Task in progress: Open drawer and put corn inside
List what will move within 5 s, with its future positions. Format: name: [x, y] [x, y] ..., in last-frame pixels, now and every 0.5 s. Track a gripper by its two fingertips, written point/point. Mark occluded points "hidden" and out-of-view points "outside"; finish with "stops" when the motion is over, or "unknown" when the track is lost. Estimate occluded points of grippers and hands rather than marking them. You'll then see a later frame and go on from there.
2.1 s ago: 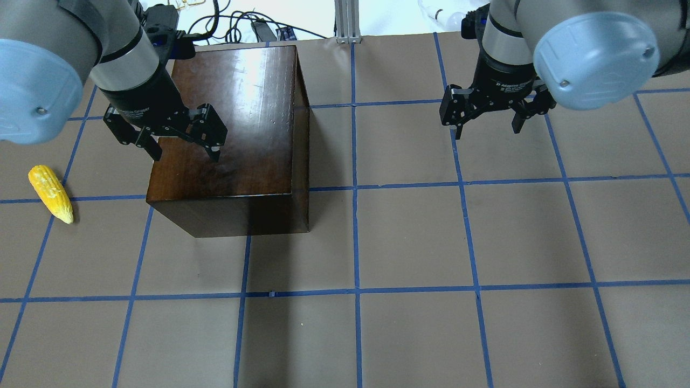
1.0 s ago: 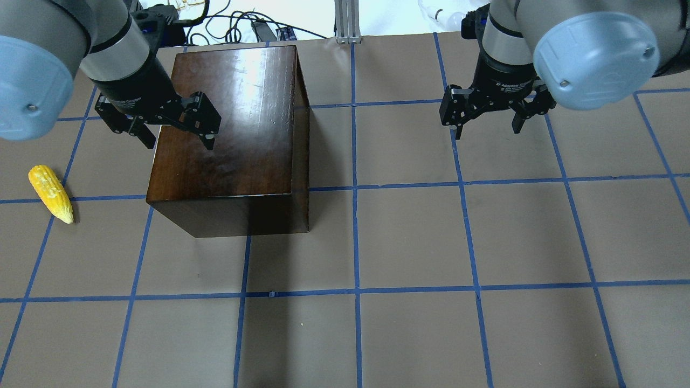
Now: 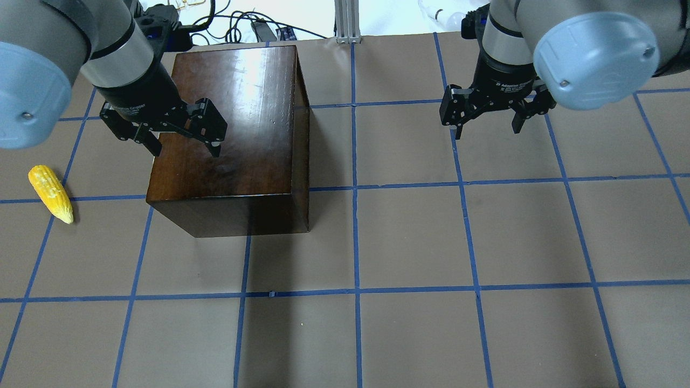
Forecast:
robot's left gripper: [162, 151]/[216, 152] [165, 151]/[218, 151] [165, 150]/[218, 149] [136, 144]/[189, 138] [85, 139]/[131, 130] [65, 137]/[105, 134] [92, 137]/[125, 136] [110, 139]/[139, 137] [125, 141]/[151, 137] [133, 145]/[158, 137] [138, 144]/[163, 135]

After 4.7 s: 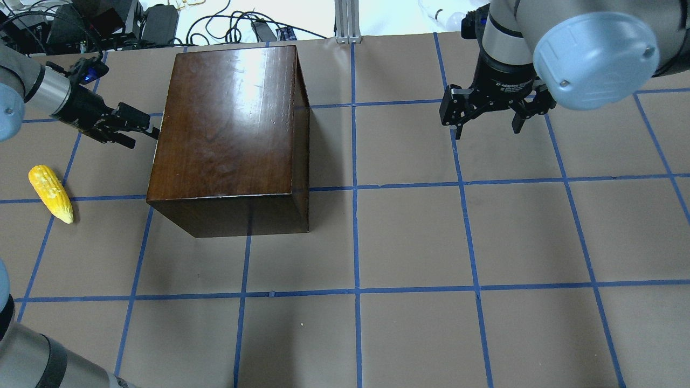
wooden drawer with handle: hidden hidden hidden hidden hidden [213, 137] [207, 137] [196, 139] [189, 139] [182, 140] [175, 141]
robot's left gripper: [136, 145]/[161, 136] [140, 145]/[164, 136] [144, 149]/[167, 140] [147, 151]/[170, 141] [150, 157]/[173, 147] [149, 156]/[172, 146] [144, 154]/[167, 145] [132, 154]/[155, 144] [124, 155]/[147, 144] [118, 157]/[141, 145] [111, 159]/[135, 146]

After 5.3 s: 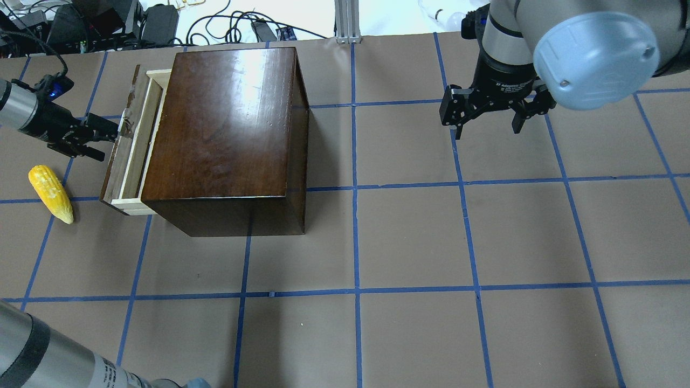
wooden drawer with handle: [171, 141] [168, 141] [164, 142] [160, 143] stops
robot's left gripper: [106, 157]/[130, 145] [101, 159]/[126, 146] [98, 160]/[123, 147] [92, 162]/[117, 149] [88, 162]/[114, 148] [77, 156]/[105, 141] [30, 137]/[63, 123] [10, 156]/[44, 138] [19, 175]/[54, 157] [20, 188]/[55, 170] [23, 193]/[58, 175]

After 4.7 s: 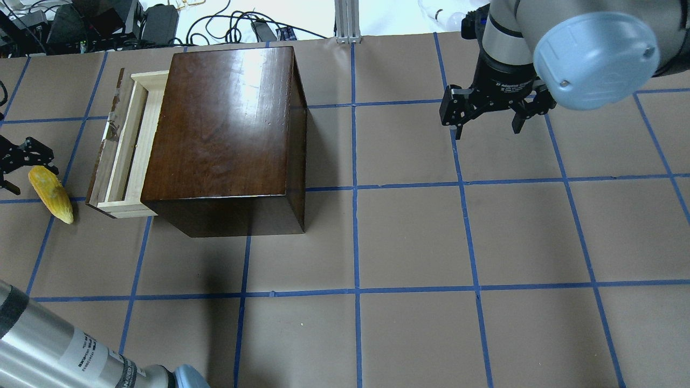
yellow corn cob: [51, 193] [46, 188] [42, 183] [38, 178] [48, 153] [58, 126] [74, 105] [109, 117] [132, 135] [142, 142] [145, 143]
robot's left gripper: [20, 191]/[55, 173] [26, 194]/[59, 176] [35, 191]/[55, 181] [31, 173]/[41, 168] [15, 130]/[26, 127] [31, 97]/[43, 97] [74, 89]/[85, 90] [110, 103]/[120, 104] [131, 122]/[141, 122] [141, 128]/[158, 128] [128, 122]/[159, 122]

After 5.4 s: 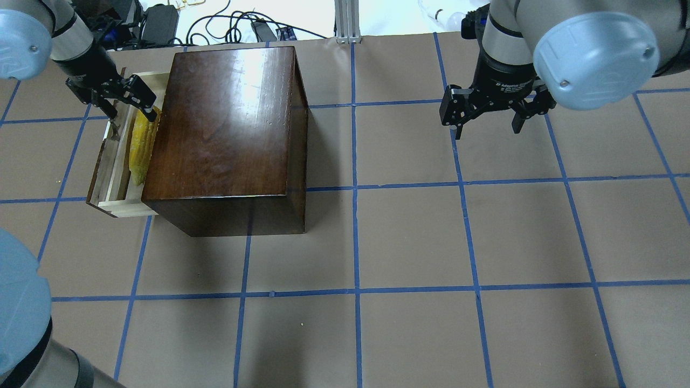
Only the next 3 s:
robot's left gripper: [116, 116]/[153, 118] [116, 92]/[157, 97] [151, 82]/[197, 85] [172, 103]/[220, 107] [169, 123]/[219, 125] [169, 130]/[220, 131] [172, 132]/[222, 133]

